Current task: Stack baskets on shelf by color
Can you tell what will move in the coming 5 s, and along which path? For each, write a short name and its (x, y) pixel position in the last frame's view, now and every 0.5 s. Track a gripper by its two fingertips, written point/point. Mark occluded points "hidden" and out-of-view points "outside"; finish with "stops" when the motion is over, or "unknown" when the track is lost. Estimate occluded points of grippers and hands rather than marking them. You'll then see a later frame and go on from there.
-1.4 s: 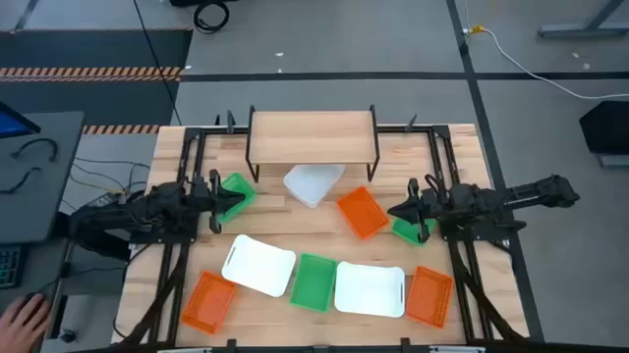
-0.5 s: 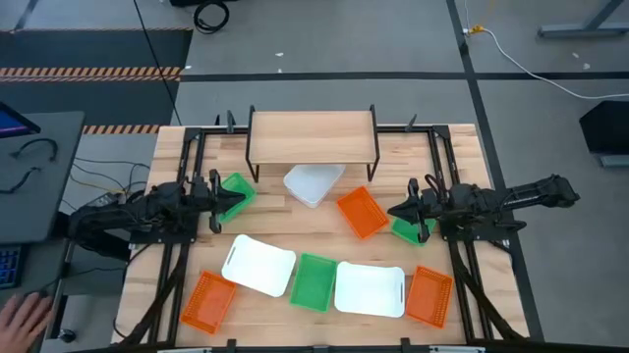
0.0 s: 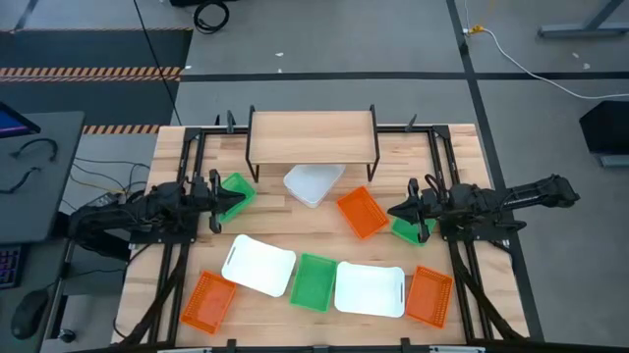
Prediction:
robot's left gripper: (245, 195)/(245, 197) (245, 195)/(245, 197) (244, 194)/(245, 196) (243, 192)/(243, 194) (242, 189)/(242, 191) (248, 186)/(250, 197) (247, 186)/(253, 195) (235, 200)/(241, 209) (227, 206)/(233, 215) stops
robot's right gripper: (387, 211)/(386, 210) (387, 211)/(386, 210) (387, 211)/(386, 210) (387, 207)/(387, 205) (387, 205)/(387, 203) (388, 201)/(388, 200) (389, 185)/(390, 183) (390, 184)/(394, 172) (390, 184)/(395, 169) (387, 186)/(393, 171) (383, 179)/(389, 163)

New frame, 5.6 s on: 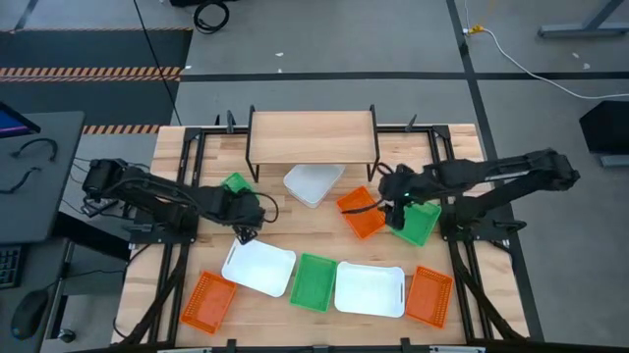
green plastic basket: (416, 222) (416, 222) (416, 222) (416, 222) (419, 219) (421, 212) (416, 200) (382, 175) (359, 145) (351, 131) (342, 134)
robot's left gripper: (240, 210)/(246, 220) (271, 186)/(277, 196) (297, 172)/(302, 183) (298, 179)/(301, 190) (296, 180)/(300, 192) (293, 182)/(297, 193) stops
robot's right gripper: (378, 209)/(382, 195) (401, 209)/(411, 199) (395, 209)/(408, 203) (396, 208)/(407, 205) (399, 212)/(409, 207) (401, 212)/(402, 211) (394, 206)/(394, 206) (369, 175)/(369, 175) (339, 141)/(339, 141) (332, 128)/(334, 127) (330, 142)/(332, 137)

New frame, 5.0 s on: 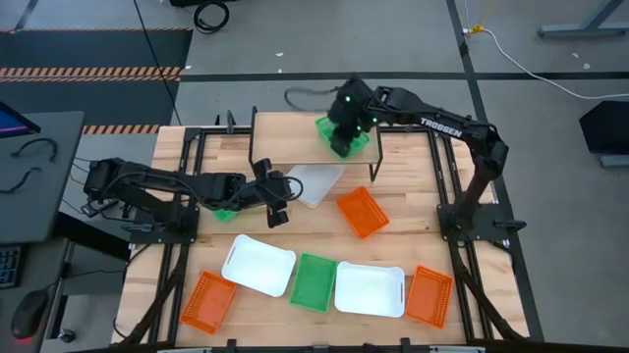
green plastic basket: (342, 134) (343, 133) (342, 132) (342, 133) (353, 132) stops
robot's left gripper: (289, 182)/(293, 193) (288, 182)/(292, 193) (288, 180)/(292, 191) (287, 181)/(290, 192) (287, 181)/(290, 192) (287, 180)/(290, 192) (287, 181)/(290, 192) (288, 178)/(291, 190) (296, 192)/(296, 203) (296, 196)/(293, 207) (299, 190)/(294, 201)
robot's right gripper: (330, 142)/(332, 137) (350, 152)/(349, 145) (353, 155)/(350, 145) (354, 155)/(352, 144) (355, 155)/(355, 155) (356, 158)/(356, 157) (355, 158)/(355, 155) (345, 155)/(346, 145) (363, 194)/(364, 184) (374, 208)/(374, 197) (398, 218)/(399, 208)

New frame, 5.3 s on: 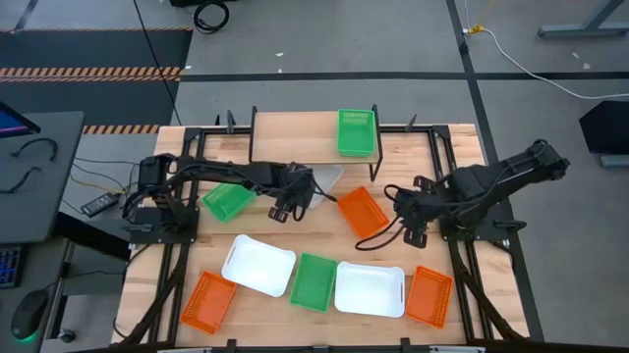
white plastic basket: (316, 177) (306, 184) (297, 191) (291, 196) (282, 164) (278, 128) stops
robot's left gripper: (299, 190)/(294, 202) (298, 199)/(294, 207) (288, 220)/(288, 220) (283, 234)/(283, 235) (284, 201)/(284, 202) (279, 162)/(279, 163) (276, 161)/(276, 162) (276, 149)/(276, 155) stops
robot's right gripper: (401, 223)/(403, 213) (396, 226)/(397, 215) (392, 218)/(392, 207) (390, 217)/(390, 206) (385, 218)/(386, 208) (374, 229)/(374, 218) stops

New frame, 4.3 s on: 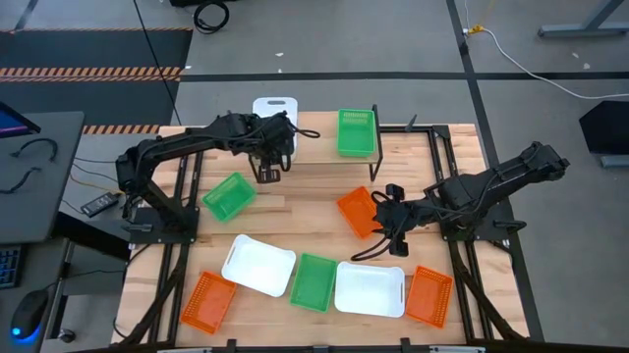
orange plastic basket: (363, 213) (363, 213) (363, 213) (363, 213) (363, 213) (363, 213) (363, 213) (355, 207) (325, 176) (311, 137) (312, 129)
robot's left gripper: (278, 154)/(279, 157) (279, 150)/(279, 155) (281, 150)/(282, 157) (296, 160)/(297, 168) (321, 206)/(321, 214) (303, 218)/(303, 226) (299, 226)/(300, 234) (297, 224)/(298, 232) (290, 230)/(291, 238) stops
robot's right gripper: (373, 232)/(372, 221) (373, 232)/(372, 221) (373, 232)/(372, 221) (377, 232)/(375, 221) (382, 235)/(379, 225) (378, 237)/(374, 228) (375, 238)/(371, 230) (362, 234)/(362, 234) (332, 205)/(332, 205) (311, 160)/(311, 160) (310, 151)/(310, 151)

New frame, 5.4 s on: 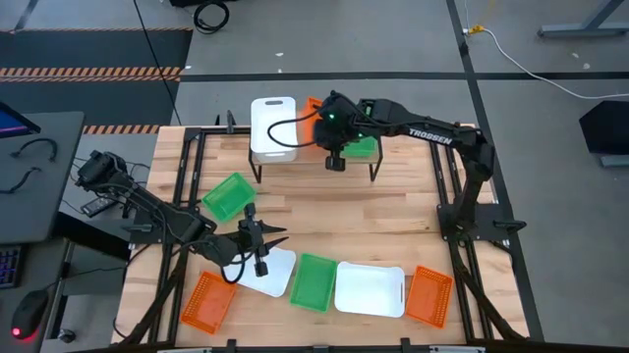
orange plastic basket: (322, 124) (322, 124) (321, 123) (320, 130) (317, 135) stops
robot's right gripper: (319, 146)/(319, 146) (320, 145)/(320, 145) (317, 144)/(317, 141) (316, 148)/(316, 143) (316, 150)/(317, 142) (330, 167)/(329, 159) (321, 166)/(320, 159) (323, 155)/(322, 147) (331, 154)/(330, 146) (327, 160)/(325, 152) (324, 158)/(324, 156)

